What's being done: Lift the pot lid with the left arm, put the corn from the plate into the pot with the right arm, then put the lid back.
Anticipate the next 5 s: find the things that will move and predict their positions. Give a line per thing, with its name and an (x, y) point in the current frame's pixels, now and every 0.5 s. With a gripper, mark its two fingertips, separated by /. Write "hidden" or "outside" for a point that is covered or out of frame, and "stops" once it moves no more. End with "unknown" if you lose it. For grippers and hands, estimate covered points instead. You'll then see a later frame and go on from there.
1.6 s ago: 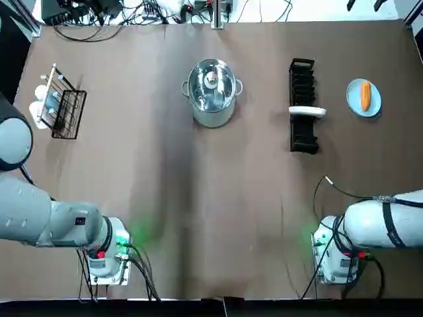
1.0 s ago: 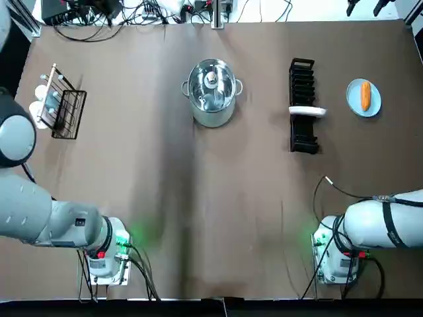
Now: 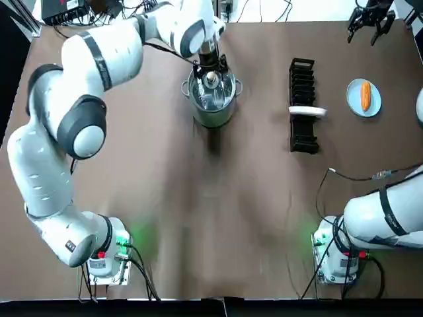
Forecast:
glass pot lid: (211, 85) (211, 85) (211, 85) (211, 85) (211, 85) (196, 67) (175, 53) (144, 63) (141, 71) stops
orange corn cob: (366, 96) (366, 96) (366, 96) (366, 96) (366, 96) (366, 94) (365, 87) (342, 59) (293, 59) (248, 72) (223, 81)
left gripper: (199, 80)/(223, 79) (202, 81)/(221, 80) (205, 82)/(219, 82) (206, 81)/(217, 80) (206, 79)/(215, 79) (189, 59)/(199, 58) (167, 43)/(177, 42) (137, 55)/(147, 53) (135, 64)/(145, 62) stops
right gripper: (349, 43)/(372, 46) (355, 57)/(376, 60) (361, 71)/(380, 74) (360, 82)/(378, 85) (359, 92)/(375, 94) (360, 90)/(373, 92) (360, 84)/(370, 85) (336, 56)/(347, 56) (287, 55)/(298, 55) (242, 68)/(253, 67) (218, 76)/(228, 76)

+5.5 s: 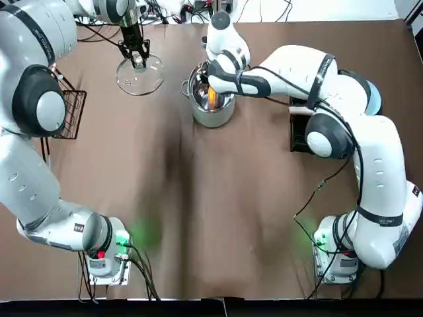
glass pot lid: (140, 74) (141, 74) (140, 66) (149, 55) (165, 57) (185, 67) (205, 77) (208, 80) (209, 83) (211, 82) (213, 81)
left gripper: (134, 67)/(145, 65) (134, 67)/(145, 65) (134, 59)/(144, 57) (142, 49)/(152, 47) (159, 53)/(169, 50) (179, 62)/(189, 60) (199, 72)/(209, 70) (203, 76)/(213, 74) (204, 79)/(214, 77) (206, 79)/(216, 77) (208, 78)/(218, 76)
right gripper: (207, 87)/(217, 87) (207, 90)/(217, 90) (205, 91)/(220, 91) (203, 89)/(221, 89) (219, 75)/(237, 75) (243, 55)/(260, 55) (267, 36)/(283, 34) (296, 29)/(315, 27) (326, 24)/(348, 21) (336, 22)/(360, 19) (340, 20)/(364, 18)

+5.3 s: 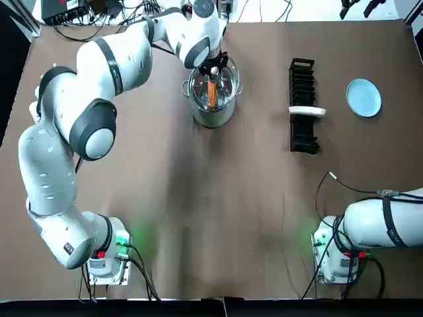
left gripper: (210, 77)/(219, 75) (209, 77)/(219, 76) (208, 79)/(218, 77) (207, 79)/(217, 77) (207, 80)/(217, 78) (206, 80)/(218, 78) (200, 78)/(223, 75) (171, 44)/(193, 37) (126, 27)/(150, 30) (108, 25)/(132, 25) (92, 23)/(116, 21)
right gripper: (342, 19)/(366, 18) (342, 19)/(366, 17) (343, 22)/(368, 20) (346, 25)/(371, 22) (345, 24)/(369, 20) (345, 19)/(369, 16) (344, 18)/(368, 16) (343, 18)/(367, 16) (340, 22)/(365, 18) (351, 22)/(377, 19) (360, 22)/(387, 20)

